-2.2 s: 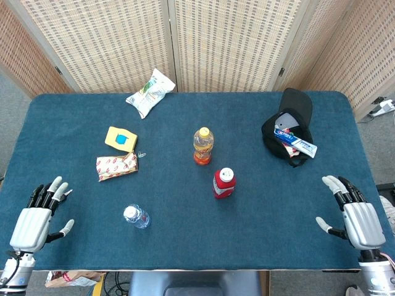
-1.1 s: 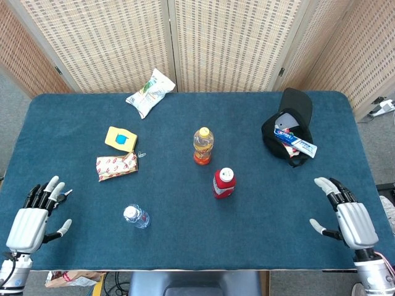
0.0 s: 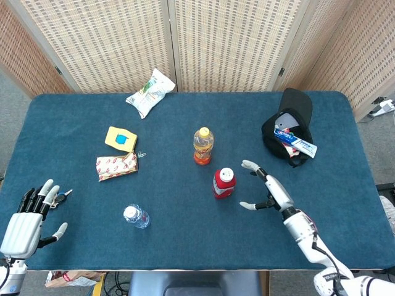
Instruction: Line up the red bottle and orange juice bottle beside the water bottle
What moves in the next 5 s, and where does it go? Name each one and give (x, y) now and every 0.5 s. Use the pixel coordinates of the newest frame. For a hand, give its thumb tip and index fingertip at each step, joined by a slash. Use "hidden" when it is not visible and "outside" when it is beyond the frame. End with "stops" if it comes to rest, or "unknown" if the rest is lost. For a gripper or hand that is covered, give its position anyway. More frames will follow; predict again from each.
red bottle with white cap: (224, 183) (223, 183) (221, 182) (211, 190) (191, 206) (179, 213) stops
left robot hand: (66, 224)/(51, 180) (64, 224)/(49, 180) (63, 224)/(48, 181) (63, 224)/(48, 181) (61, 225)/(45, 182) (58, 226)/(41, 183) (55, 226)/(39, 183) (58, 226)/(42, 183) (61, 225)/(46, 182) stops
right robot hand: (241, 203)/(243, 164) (222, 200)/(222, 163) (215, 195)/(213, 167) (206, 200)/(202, 177) (186, 218)/(179, 194) (175, 226)/(167, 203) (174, 228)/(165, 206) (189, 222)/(182, 188) (209, 211)/(207, 165) (225, 191)/(232, 146) (209, 175)/(218, 135)

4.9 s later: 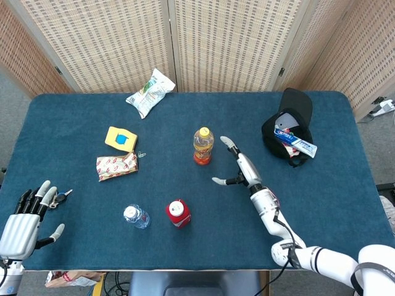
orange juice bottle with yellow cap: (203, 147) (203, 147) (202, 147) (205, 154) (218, 178) (220, 209) (217, 213) (219, 213) stops
right robot hand: (213, 179)/(221, 138) (202, 165)/(208, 131) (196, 156)/(200, 129) (200, 159)/(204, 136) (215, 186)/(209, 163) (219, 219)/(210, 196) (216, 224)/(206, 202) (217, 227)/(207, 200) (220, 228)/(211, 188) (244, 219)/(239, 178) (291, 217)/(292, 180)

